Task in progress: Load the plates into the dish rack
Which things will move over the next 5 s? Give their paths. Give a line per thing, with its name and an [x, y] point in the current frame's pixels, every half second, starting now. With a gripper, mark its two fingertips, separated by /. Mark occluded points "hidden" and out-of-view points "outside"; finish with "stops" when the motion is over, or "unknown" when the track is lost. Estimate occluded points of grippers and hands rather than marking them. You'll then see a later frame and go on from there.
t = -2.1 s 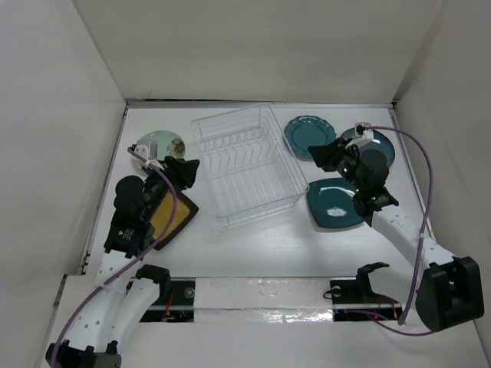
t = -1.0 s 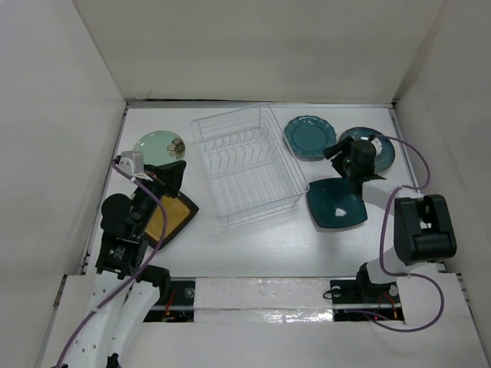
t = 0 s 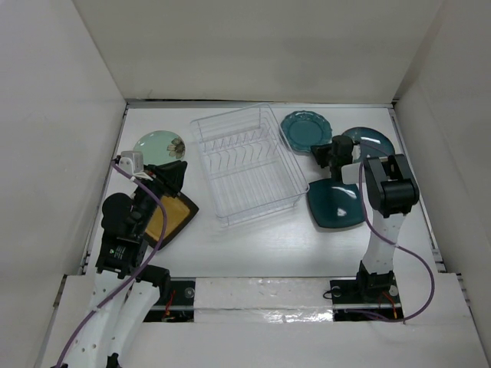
scalloped teal plate: [306, 132] [304, 116] [304, 98] [291, 101] [282, 115] [276, 121] [271, 128] stops
robot's right gripper: [313, 148]/[313, 150] [319, 137]/[320, 138] [338, 107]/[338, 108] [293, 94]/[294, 94] [291, 100]/[291, 100] [286, 98]/[287, 98] [274, 107]/[274, 106] [267, 110]/[273, 108] [294, 87]/[301, 87] [383, 147]/[389, 157] [376, 162]/[378, 173]

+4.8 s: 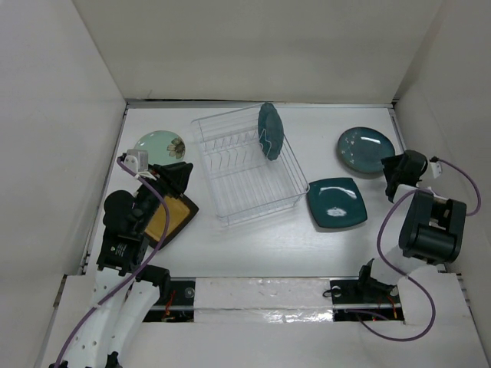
round dark teal plate: [366, 149] [365, 149] [364, 147] [343, 101] [295, 82] [260, 94] [258, 107] [261, 113] [260, 130] stops
robot's right gripper: [386, 158]/[390, 171] [372, 161]/[372, 168] [371, 162]/[371, 162] [370, 121]/[371, 122] [307, 79]/[308, 79] [280, 101]/[280, 101] [275, 102]/[276, 102] [277, 107]/[278, 107] [270, 128]/[271, 128] [263, 131]/[275, 130] [287, 135]/[287, 135]

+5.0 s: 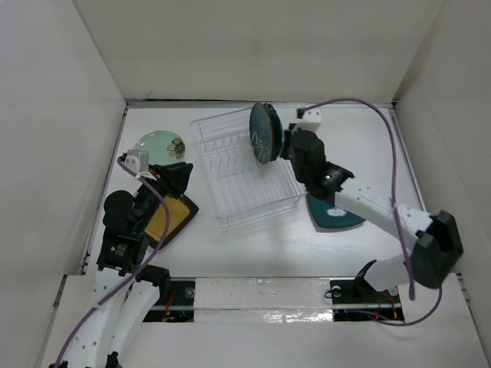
square teal plate: [337, 203] [337, 203] [337, 203] [337, 203] [338, 199] [338, 193] [335, 189] [331, 187] [328, 185] [326, 182] [345, 162]
robot's right gripper: [287, 135]/[287, 135] [336, 202]/[336, 202] [333, 214]/[342, 225] [327, 218]/[337, 229] [324, 227]/[335, 238] [346, 209]/[354, 219] [350, 196]/[355, 204] [347, 190]/[349, 195] [345, 195]/[347, 198] [344, 191]/[344, 191] [362, 176]/[362, 176]

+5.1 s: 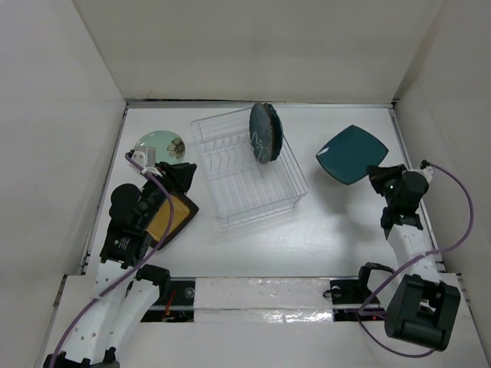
square teal plate: [352, 155] [294, 110] [251, 100] [246, 108] [247, 111] [251, 113] [255, 115] [257, 124] [258, 131] [257, 136] [256, 136]
robot's right gripper: [368, 165]/[368, 165] [321, 114]/[321, 114] [270, 96]/[270, 96] [257, 101]/[257, 101] [258, 99]/[258, 99] [260, 99]/[260, 99] [266, 102]/[266, 102] [266, 117]/[266, 117] [267, 116]/[267, 116] [264, 124]/[264, 124] [256, 122]/[268, 118]

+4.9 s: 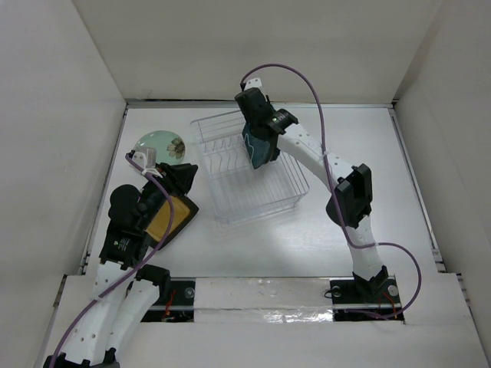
light green flower plate: [160, 151] [160, 151] [160, 151] [160, 151] [160, 150] [159, 145] [153, 130] [148, 116] [170, 130] [197, 149] [200, 157]
robot's left gripper: [191, 164]/[196, 165] [191, 163]/[196, 164] [183, 155]/[184, 155] [139, 170]/[146, 160] [141, 170]/[146, 160] [146, 162]/[146, 160] [137, 148]/[137, 147] [122, 133]/[122, 131] [146, 131]/[147, 130] [163, 145]/[163, 145] [165, 149]/[166, 147]
robot's right gripper: [258, 123]/[268, 120] [252, 123]/[268, 118] [261, 163]/[261, 163] [274, 178]/[282, 175] [275, 179]/[282, 176] [276, 178]/[283, 176] [273, 175]/[281, 172] [261, 163]/[261, 163] [216, 135]/[236, 124] [212, 139]/[230, 130] [214, 141]/[214, 141]

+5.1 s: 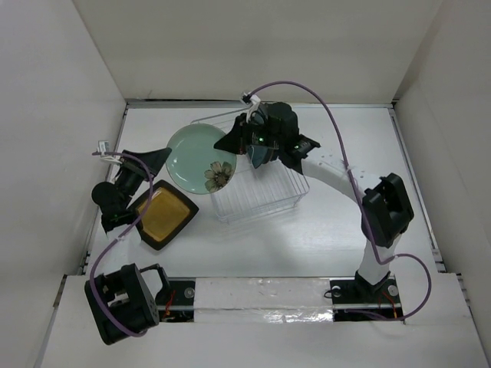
light green flower plate: [201, 159] [242, 123] [248, 120] [246, 128] [244, 136] [248, 138] stops
square yellow plate with dark rim: [160, 215] [160, 215] [160, 215] [160, 215] [160, 215] [160, 215] [160, 215] [160, 215] [160, 215] [160, 215] [150, 228]
robot's left gripper: [166, 150]/[168, 147] [155, 144]/[162, 142] [167, 148]/[169, 148] [168, 148]/[170, 148] [168, 149]/[169, 148] [168, 150]/[170, 149] [176, 140]/[180, 140] [180, 138]/[182, 139] [188, 143]/[191, 145] stops
robot's right gripper: [216, 143]/[217, 142] [258, 112]/[260, 112] [258, 108]/[260, 108] [253, 118]/[255, 117] [250, 130]/[252, 129] [245, 133]/[262, 129] [227, 125]/[234, 122] [175, 179]/[183, 170] [166, 196]/[180, 182] [168, 205]/[180, 193] [163, 214]/[168, 210]

